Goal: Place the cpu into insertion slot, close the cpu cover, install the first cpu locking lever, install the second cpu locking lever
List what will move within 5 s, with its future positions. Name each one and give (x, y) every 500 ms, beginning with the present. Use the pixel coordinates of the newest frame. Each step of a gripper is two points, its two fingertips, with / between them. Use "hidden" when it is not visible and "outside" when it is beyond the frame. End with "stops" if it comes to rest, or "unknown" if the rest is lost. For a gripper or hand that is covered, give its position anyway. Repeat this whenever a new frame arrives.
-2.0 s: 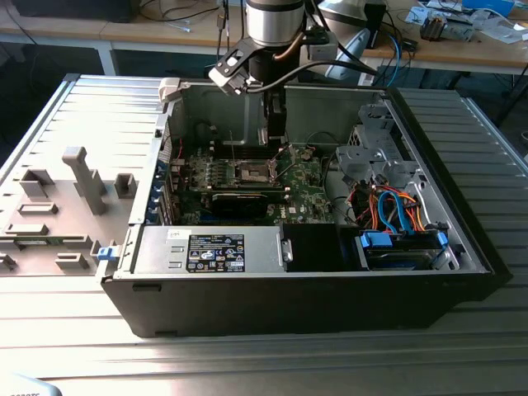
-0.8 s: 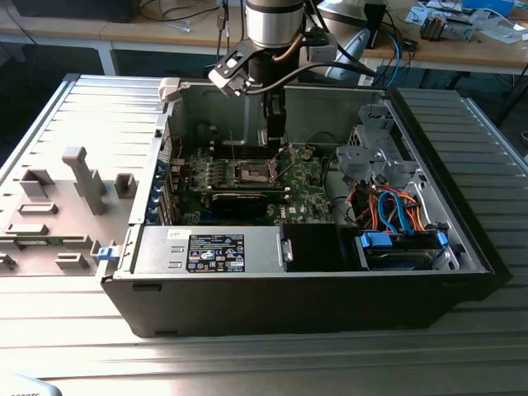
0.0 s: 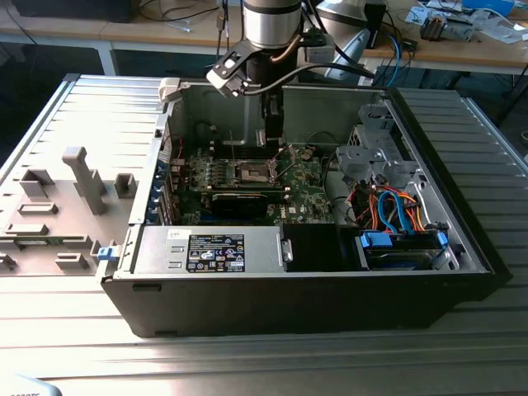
silver CPU chip: (271, 138) (268, 138) (266, 139) (264, 140) (262, 141) (261, 141) (261, 142) (260, 144) stops
gripper: (271, 148)/(269, 132) (269, 148)/(267, 133) (265, 149)/(264, 133) (263, 150)/(262, 134) (261, 150)/(259, 134) (260, 151)/(259, 135) (260, 152)/(259, 136) (260, 153)/(259, 137) stops

